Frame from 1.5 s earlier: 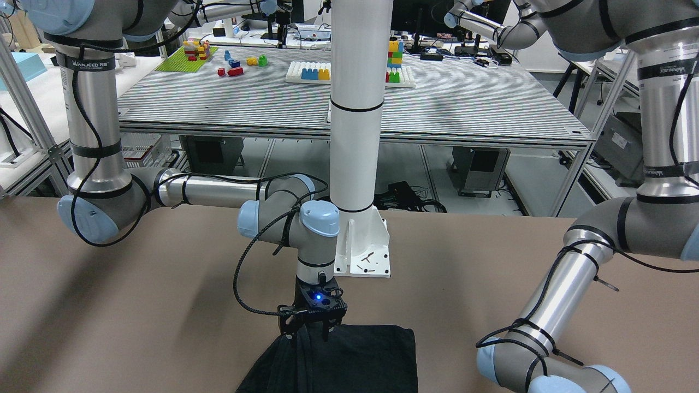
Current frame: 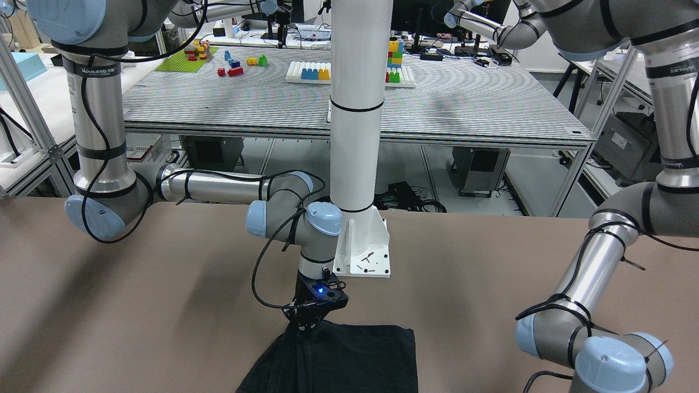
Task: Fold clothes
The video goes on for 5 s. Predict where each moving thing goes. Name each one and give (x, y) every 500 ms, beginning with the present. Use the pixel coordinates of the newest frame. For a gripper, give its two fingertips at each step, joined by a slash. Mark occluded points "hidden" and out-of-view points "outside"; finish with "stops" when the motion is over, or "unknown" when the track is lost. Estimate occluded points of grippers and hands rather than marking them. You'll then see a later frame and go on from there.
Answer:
black garment: (333, 368) (330, 364) (324, 359) (319, 355) stops
left gripper: (300, 330)/(307, 330) (284, 312)/(290, 312) (271, 311)/(287, 309) (259, 315)/(286, 313) (255, 346)/(289, 347) (246, 365)/(283, 368) (231, 373)/(269, 375) (216, 381)/(255, 383) (208, 385)/(247, 388) outside outside

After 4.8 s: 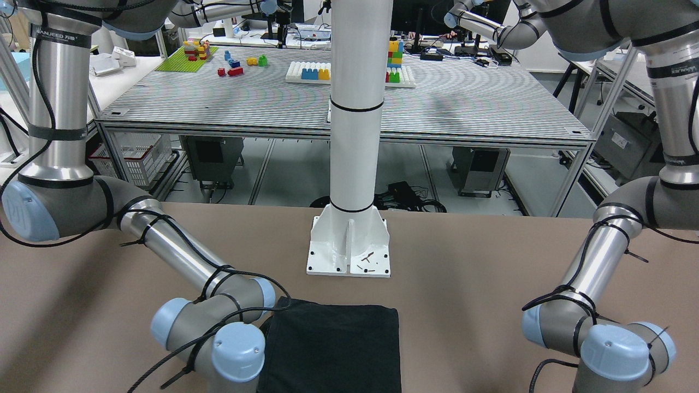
left gripper: outside outside (263, 342)/(288, 359) (264, 327)/(285, 343) (267, 317)/(282, 328) (270, 320)/(279, 326) (272, 318)/(278, 322) (273, 313)/(279, 317) stops
right gripper: outside outside outside outside outside outside outside outside outside (392, 352)/(419, 361) (388, 332)/(410, 339)

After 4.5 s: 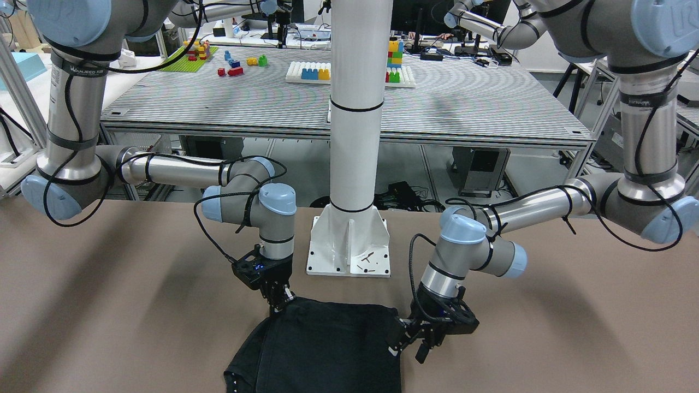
left gripper: (274, 309)/(280, 312) (274, 309)/(280, 312) (273, 310)/(279, 313) (272, 311)/(277, 314) (272, 311)/(278, 314) (274, 308)/(279, 311) (264, 312)/(269, 315) (258, 314)/(263, 318) outside outside outside
right gripper: (392, 353)/(419, 361) (388, 333)/(410, 340) (386, 319)/(403, 325) (388, 315)/(399, 319) (390, 309)/(396, 311) (392, 295)/(397, 298) (398, 308)/(403, 310) (401, 316)/(406, 318) outside outside outside

